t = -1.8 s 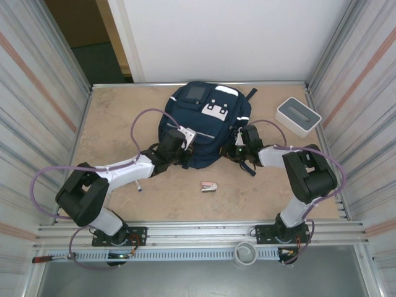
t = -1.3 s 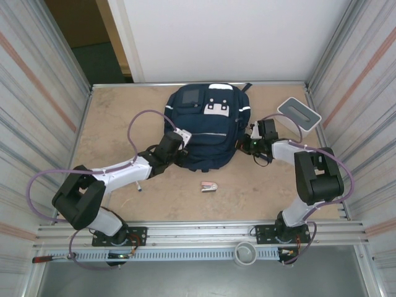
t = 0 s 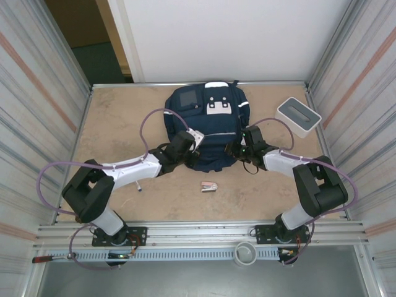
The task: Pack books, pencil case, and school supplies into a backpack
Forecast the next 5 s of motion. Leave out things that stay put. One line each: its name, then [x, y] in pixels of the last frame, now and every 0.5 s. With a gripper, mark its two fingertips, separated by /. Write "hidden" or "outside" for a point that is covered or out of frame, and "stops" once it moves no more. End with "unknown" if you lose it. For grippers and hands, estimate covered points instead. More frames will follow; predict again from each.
robot's left gripper: [196, 149]/[197, 149] [189, 148]/[190, 148] [194, 149]/[194, 149] [193, 149]/[193, 149] [182, 142]/[182, 142] [177, 137]/[178, 138] [181, 144]/[188, 150] [186, 147]/[187, 148] [176, 139]/[183, 143] [148, 141]/[164, 143] [144, 149]/[161, 148]
robot's right gripper: [249, 149]/[254, 151] [264, 146]/[264, 146] [262, 145]/[272, 147] [251, 157]/[262, 159] [256, 157]/[258, 158] [256, 157]/[259, 157] [256, 157]/[259, 157] [256, 157]/[259, 157] [255, 157]/[260, 157] [253, 149]/[267, 149] [246, 139]/[261, 141]

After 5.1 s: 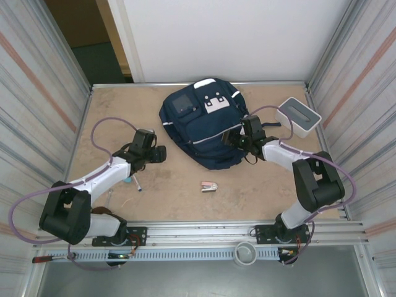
small pink stapler: [209, 187] [209, 187] [209, 187] [209, 183] [210, 179] [210, 176] hidden hidden hidden hidden hidden
robot's left gripper: [144, 150]/[161, 150] [151, 153]/[168, 154] [193, 163]/[204, 177] [204, 176]/[209, 193] [209, 181]/[211, 190] [209, 163]/[211, 169] [208, 126]/[213, 132] [196, 126]/[207, 136] [190, 146]/[194, 148] [194, 137]/[197, 138] [191, 135]/[199, 138]
robot's right gripper: [245, 139]/[259, 141] [240, 129]/[245, 131] [236, 120]/[237, 120] [234, 114]/[235, 114] [234, 112]/[235, 112] [233, 110]/[234, 110] [230, 106]/[230, 106] [229, 105]/[230, 106] [229, 106]/[230, 106] [229, 107]/[230, 108] [229, 111]/[230, 111]

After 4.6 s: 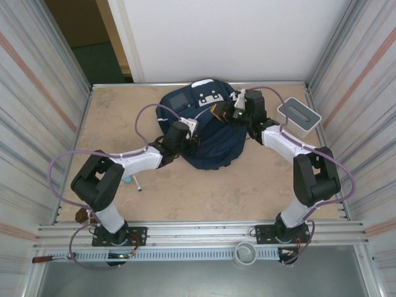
navy blue backpack: [202, 124] [202, 123] [202, 123] [202, 123] [198, 125] [196, 127] [197, 130] [199, 130] stops
small pink stapler: hidden hidden [191, 134] [190, 132] [183, 131] [179, 130] [178, 128] [182, 127] [183, 126] [183, 126] hidden
robot's left gripper: [194, 136]/[197, 137] [187, 136]/[196, 138] [173, 131]/[190, 139] [183, 122]/[188, 125] [177, 119]/[178, 120] [175, 116]/[177, 117] [141, 131]/[157, 131] [129, 176]/[141, 172] [134, 186]/[140, 183] [151, 168]/[153, 168] [193, 150]/[195, 150]
robot's right gripper: [229, 107]/[230, 108] [229, 112]/[230, 113] [210, 117]/[213, 119] [219, 116]/[225, 118] [227, 121]/[242, 110] [216, 109]/[218, 106] [220, 106]/[221, 106] stops

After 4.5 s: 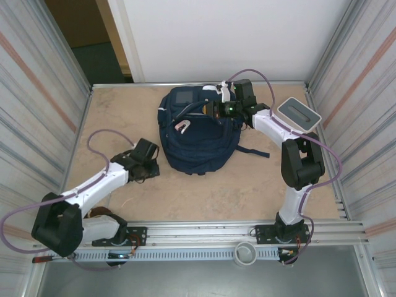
white marker with blue cap: hidden hidden [202, 131] [202, 132] [201, 133] [200, 134] [200, 134] [198, 133] [196, 132] stops
robot's left gripper: [150, 169]/[153, 169] [192, 151]/[194, 151] [203, 132]/[206, 132] [198, 129]/[206, 126] [191, 138]/[200, 137] [199, 135]/[202, 135] [195, 128]/[201, 129] [190, 134]/[194, 134] [201, 136]/[203, 136] [189, 130]/[195, 131] [142, 148]/[158, 145]

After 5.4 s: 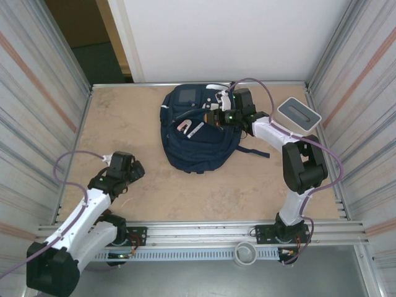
robot's left gripper: [118, 176]/[136, 166] [116, 181]/[130, 172] [121, 177]/[128, 174] [178, 147]/[184, 149] [197, 133]/[200, 138] [197, 121]/[203, 131] [186, 127]/[196, 137] [155, 122]/[169, 123] [170, 125]/[184, 128] [166, 136]/[181, 139] [172, 140]/[182, 140]
robot's right gripper: [222, 117]/[223, 116] [221, 118]/[222, 118] [221, 118]/[222, 118] [221, 114]/[222, 114] [221, 110]/[222, 110] [221, 111]/[222, 111] [221, 113]/[223, 113] [234, 141]/[246, 139] [242, 135]/[254, 137] [240, 137]/[250, 137] [243, 135]/[250, 135]

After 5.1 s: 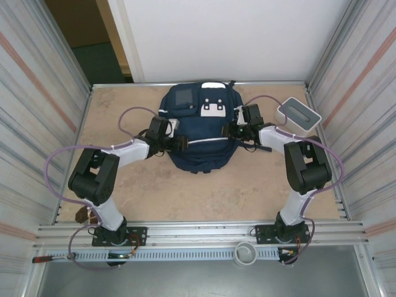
navy blue backpack: [200, 127] [209, 131] [205, 133] [200, 135] [199, 136] [199, 136] [199, 137] stops
robot's left gripper: [177, 141]/[186, 142] [210, 160]/[219, 163] [217, 160]/[226, 170] [200, 136]/[204, 153] [205, 150]/[203, 161] [204, 154]/[203, 156] [208, 152]/[208, 152] stops
robot's right gripper: [244, 133]/[251, 134] [253, 126]/[260, 126] [235, 115]/[244, 113] [248, 120]/[259, 119] [253, 147]/[263, 148] [256, 147]/[265, 148] [248, 152]/[258, 151] [234, 155]/[240, 153] [230, 153]/[236, 152] [233, 153]/[234, 153] [242, 154]/[242, 154]

